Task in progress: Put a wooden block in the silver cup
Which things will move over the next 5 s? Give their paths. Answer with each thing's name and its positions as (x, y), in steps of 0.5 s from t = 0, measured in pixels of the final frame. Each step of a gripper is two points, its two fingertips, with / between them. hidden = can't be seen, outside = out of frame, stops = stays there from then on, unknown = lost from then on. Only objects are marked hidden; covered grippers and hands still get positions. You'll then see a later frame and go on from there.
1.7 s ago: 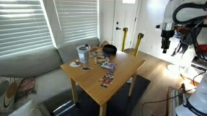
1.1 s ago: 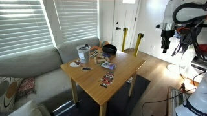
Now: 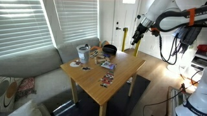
gripper: (133, 38)/(132, 44) (129, 37)/(127, 44) (125, 39)/(123, 45) (115, 41)/(114, 46) (112, 38)/(112, 43) (114, 35)/(116, 40) (112, 38)/(116, 43) (107, 43)/(112, 48) (109, 47)/(114, 52) (109, 50)/(115, 54) (110, 51)/(114, 54)

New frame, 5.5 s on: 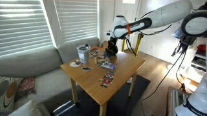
gripper: (110, 50)/(111, 52) (112, 42)/(112, 43) (111, 43)/(113, 45) (109, 48)/(112, 52) (109, 50)/(112, 54) (110, 51)/(112, 54) (108, 51)/(108, 52) (113, 50)/(113, 51) (114, 50)/(117, 51) (111, 51)/(118, 53) (108, 55)/(117, 56)

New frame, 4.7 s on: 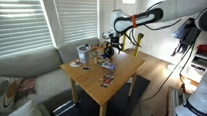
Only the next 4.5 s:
wooden block: (108, 60) (108, 60) (108, 60) (109, 60) (109, 59) (107, 55) (105, 52) (92, 45) (84, 44) (84, 49)
gripper: (110, 52)/(119, 54) (107, 57)/(116, 57) (106, 59)/(114, 59) (104, 59)/(113, 59) (106, 59)/(112, 59) (107, 56)/(109, 56) (107, 51)/(109, 51) (92, 44)/(94, 45) (80, 35)/(82, 36) (76, 37)/(82, 41)

